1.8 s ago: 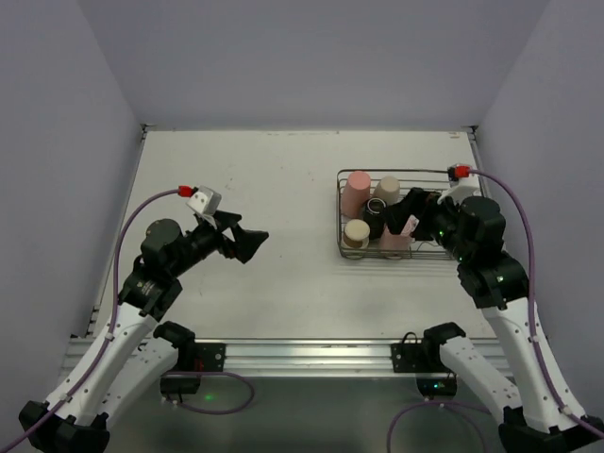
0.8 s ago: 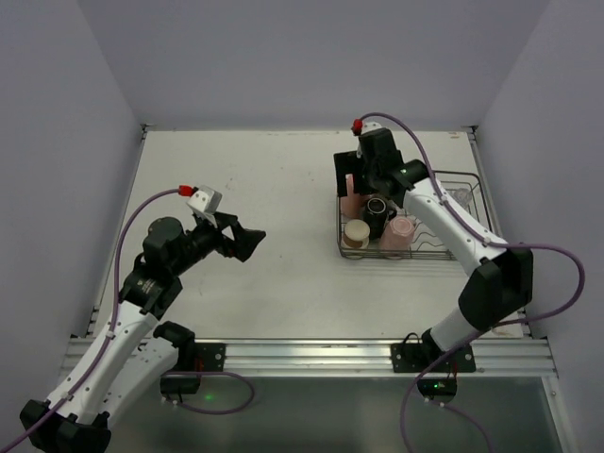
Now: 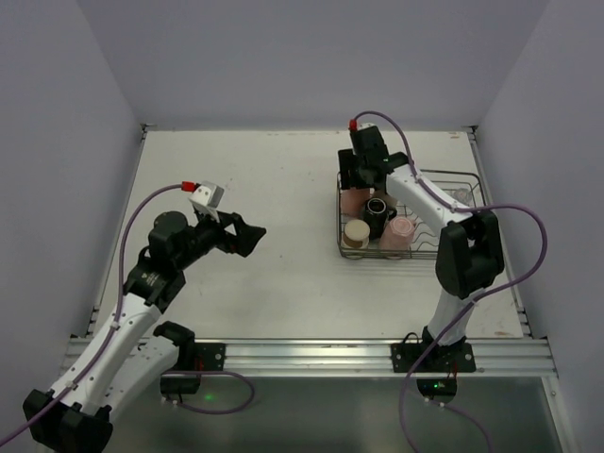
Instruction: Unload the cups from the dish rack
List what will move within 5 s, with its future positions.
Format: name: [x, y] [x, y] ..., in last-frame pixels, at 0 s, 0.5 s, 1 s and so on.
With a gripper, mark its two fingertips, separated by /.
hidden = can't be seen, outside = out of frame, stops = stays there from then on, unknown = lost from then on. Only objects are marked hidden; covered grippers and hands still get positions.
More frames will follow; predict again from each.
tall salmon-pink tumbler: [356, 193] [364, 162] [317, 205] [284, 192] [240, 181] [205, 191] [196, 199] stops
robot's left gripper: [237, 217]/[264, 229] [260, 212]/[279, 222] [282, 220]/[288, 227] [287, 223]/[287, 223] [245, 161]/[247, 161] [216, 193]/[218, 194] [201, 201]/[224, 202] [189, 175]/[222, 173] [241, 210]/[270, 221] [243, 216]/[269, 231] [243, 217]/[269, 232]
robot's right gripper: [348, 183]/[370, 179] [361, 157]/[386, 156] [324, 206]/[335, 200] [302, 214]/[311, 210] [312, 224]/[335, 221] [318, 234]/[343, 229] [318, 234]/[343, 228] [328, 227]/[353, 223] [368, 214]/[403, 218] [385, 228]/[419, 235] [389, 225]/[418, 231]

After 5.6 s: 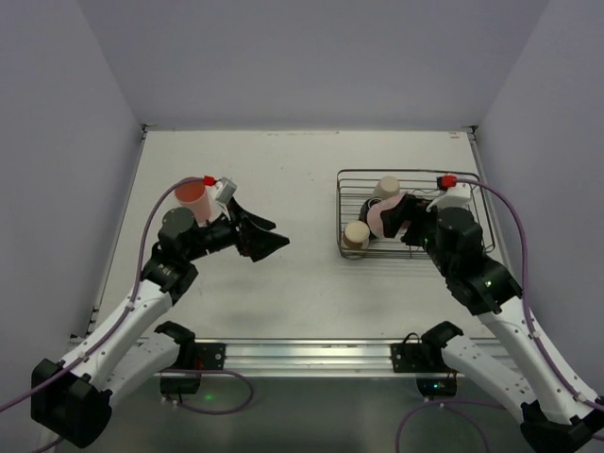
light pink mug: [390, 215] [328, 216] [307, 216] [280, 201] [260, 193] [245, 194] [239, 194] stops
small cream metal cup with brown band: [356, 236] [356, 236] [356, 236] [356, 236] [356, 236] [356, 236] [356, 236] [356, 236] [356, 236] [361, 227] [343, 220]
robot's left gripper: [275, 224]/[288, 239] [297, 228]/[298, 239] [304, 229]/[305, 232] [296, 210]/[298, 211] [268, 204]/[271, 205] [251, 198]/[254, 199] [240, 195]/[257, 199] [236, 173]/[266, 179] [248, 221]/[276, 235] [263, 225]/[286, 239] [297, 232]/[305, 240]
robot's right gripper: [384, 211]/[414, 214] [323, 216]/[337, 210] [306, 221]/[315, 217] [317, 216]/[332, 215] [335, 223]/[362, 223] [337, 230]/[365, 229] [341, 233]/[370, 233] [348, 233]/[379, 233] [345, 233]/[376, 234] [351, 227]/[375, 229] [342, 213]/[360, 212]

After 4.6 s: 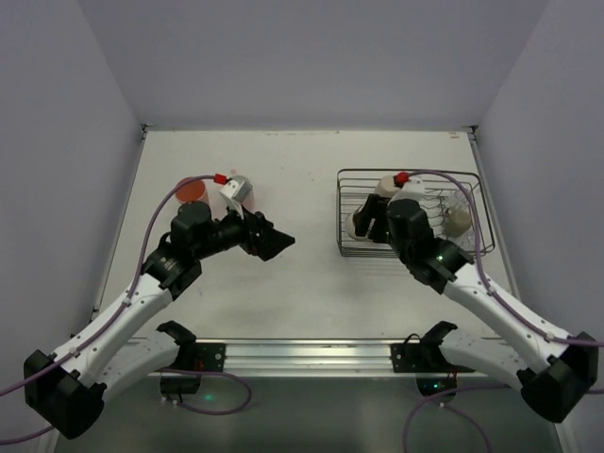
small cream metal cup with brown band: [362, 224] [334, 221] [303, 224] [295, 210] [287, 196] [283, 197] [281, 200] stops
robot's left gripper: [273, 224]/[293, 238] [304, 237]/[310, 244] [308, 234]/[308, 235] [299, 191]/[301, 192] [292, 200]/[294, 200] [287, 209]/[290, 211] [277, 200]/[295, 210] [273, 166]/[305, 180] [246, 227]/[275, 244] [250, 227]/[278, 245] [276, 227]/[296, 244]
robot's right gripper: [357, 216]/[381, 219] [330, 218]/[345, 216] [316, 224]/[323, 224] [330, 228]/[353, 228] [342, 237]/[368, 235] [342, 242]/[368, 241] [349, 236]/[379, 235] [371, 216]/[406, 220] [367, 211]/[401, 215] [368, 212]/[396, 217] [374, 203]/[401, 210]

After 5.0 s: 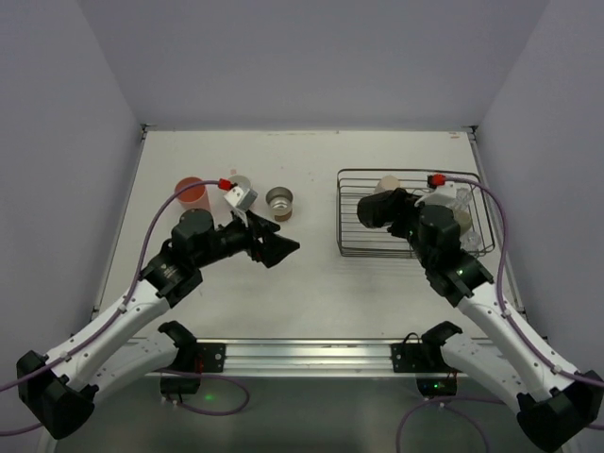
black mug with cream interior: [380, 209] [336, 228] [319, 225] [261, 236] [205, 246] [192, 252] stops
beige tumbler: [385, 195] [385, 195] [385, 195] [385, 195] [385, 195] [385, 195] [385, 195] [385, 195] [385, 195] [385, 206] [341, 223]
robot's left gripper: [280, 227]/[298, 243] [316, 234]/[320, 241] [319, 235]/[320, 237] [268, 233]/[271, 234] [217, 242]/[220, 242] [207, 247]/[210, 247] [188, 237]/[221, 236] [223, 205]/[253, 212] [242, 218]/[265, 233] [252, 221]/[273, 235] [297, 230]/[308, 243]
robot's right gripper: [373, 203]/[400, 209] [337, 225]/[349, 225] [324, 221]/[331, 221] [331, 231]/[350, 230] [341, 234]/[366, 233] [345, 234]/[372, 233] [349, 231]/[378, 232] [372, 193]/[400, 199] [373, 183]/[399, 188] [382, 194]/[404, 199] [344, 211]/[357, 209]

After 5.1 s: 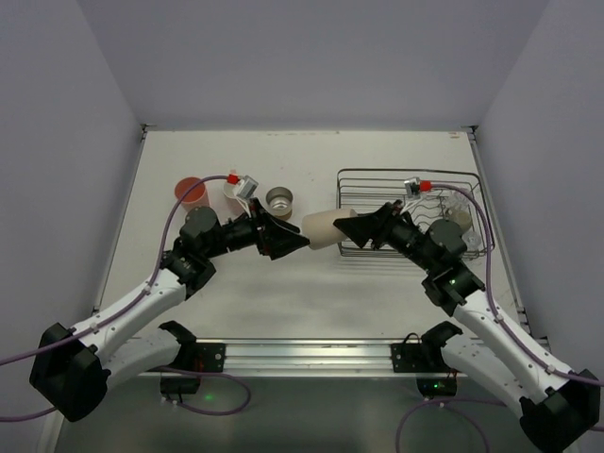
beige tumbler: [328, 228] [303, 216] [271, 218] [238, 240] [234, 245] stops
small clear glass: [469, 242] [469, 242] [469, 242] [469, 242] [469, 242] [469, 242] hidden hidden hidden hidden [435, 221]
robot's left gripper: [299, 229]/[309, 240] [307, 237]/[308, 238] [271, 221]/[272, 222] [249, 252]/[250, 253] [232, 249]/[255, 258] [231, 223]/[264, 233] [252, 228]/[276, 249] [257, 242]/[277, 270] [258, 244]/[279, 273] [258, 243]/[281, 271] [270, 244]/[291, 267]
robot's right gripper: [337, 220]/[347, 217] [321, 227]/[326, 225] [336, 230]/[355, 228] [344, 235]/[367, 233] [349, 234]/[376, 234] [378, 215]/[397, 218] [443, 214]/[457, 223] [463, 223]/[484, 240] [461, 229]/[480, 244] [470, 221]/[484, 234] [455, 199]/[468, 211]

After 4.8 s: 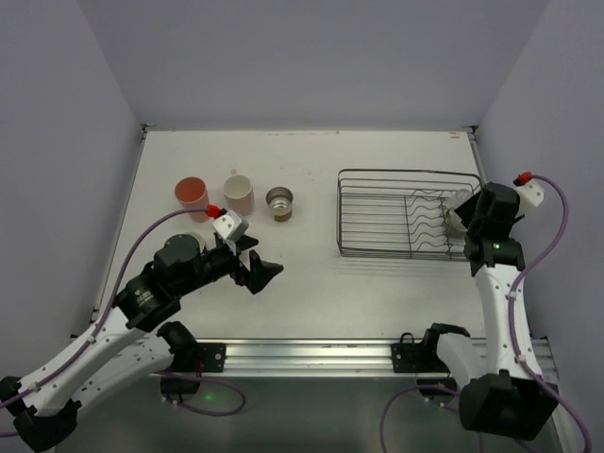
small clear glass: [459, 221] [387, 221] [344, 237] [334, 233] hidden hidden [271, 246] stops
robot's left gripper: [259, 241]/[283, 265] [309, 241]/[323, 256] [339, 245]/[343, 249] [335, 243]/[336, 243] [287, 255]/[288, 256] [277, 253]/[280, 254] [266, 243]/[283, 253] [258, 202]/[289, 219] [249, 232]/[276, 253] stops
robot's right gripper: [470, 205]/[484, 219] [392, 213]/[402, 219] [349, 231]/[353, 231] [334, 240]/[340, 240] [349, 237]/[370, 239] [352, 240]/[375, 242] [353, 239]/[376, 241] [383, 210]/[401, 216] [453, 187]/[465, 196] [451, 184]/[472, 199] [453, 185]/[473, 197]

